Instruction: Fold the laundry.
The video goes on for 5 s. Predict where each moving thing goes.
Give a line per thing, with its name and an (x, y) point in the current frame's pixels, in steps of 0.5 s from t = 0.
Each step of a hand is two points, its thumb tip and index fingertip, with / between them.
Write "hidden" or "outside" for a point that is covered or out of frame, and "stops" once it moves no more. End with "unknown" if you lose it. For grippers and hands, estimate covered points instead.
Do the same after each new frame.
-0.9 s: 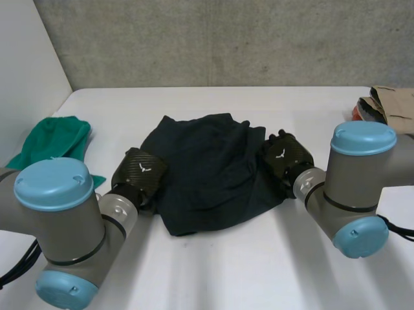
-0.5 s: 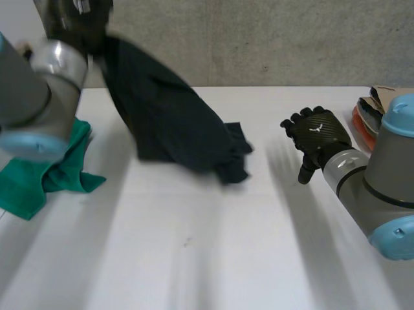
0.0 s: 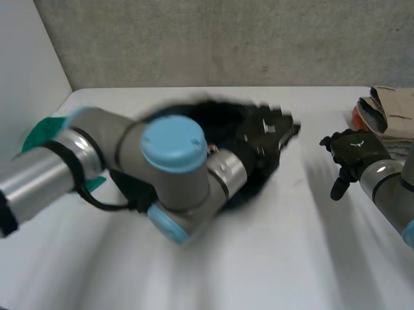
dark shorts: (197, 155) (206, 193) (219, 207) (233, 222) (242, 226) (234, 188) (227, 165) (219, 164) (212, 162) (207, 163) (208, 166)
left gloved robot hand: (275, 161)/(298, 129) (192, 100)/(215, 23) (166, 136)/(190, 71) (139, 173)/(165, 119) (121, 190)/(145, 150) (132, 132)/(146, 109) (138, 109)/(147, 95) (138, 140)/(148, 124) (137, 170)/(149, 153) (136, 200)/(149, 181) (137, 217)/(151, 196)
right gloved robot hand: (335, 197)/(321, 143) (313, 189)/(296, 131) (304, 192)/(286, 145) (295, 195)/(276, 160) (286, 187)/(267, 162) (277, 139)/(265, 116) (273, 123)/(264, 100) (275, 156)/(264, 129) (277, 188)/(265, 158) (280, 203)/(267, 174) (285, 197)/(272, 172)

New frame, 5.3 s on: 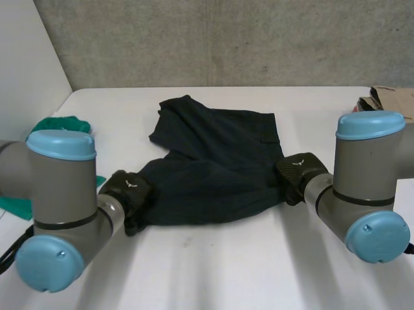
dark shorts: (210, 167) (208, 140) (207, 85) (206, 109) (204, 156) (208, 220) (208, 220) (209, 215) (210, 211) (210, 206) (217, 200)
left gloved robot hand: (142, 215)/(154, 195) (80, 130)/(96, 112) outside outside (116, 196)/(134, 172) (107, 224)/(148, 169) (152, 186)/(171, 161) (143, 214)/(163, 183) (135, 242)/(155, 205) (126, 270)/(147, 226) (138, 274)/(157, 236)
right gloved robot hand: (287, 199)/(276, 173) (320, 147)/(309, 128) (314, 59)/(304, 38) (295, 103)/(282, 82) (275, 183)/(258, 162) (309, 252)/(294, 227) (303, 251)/(285, 227) (297, 230)/(282, 206) (292, 209)/(278, 185) (286, 189)/(274, 165) (297, 186)/(285, 165)

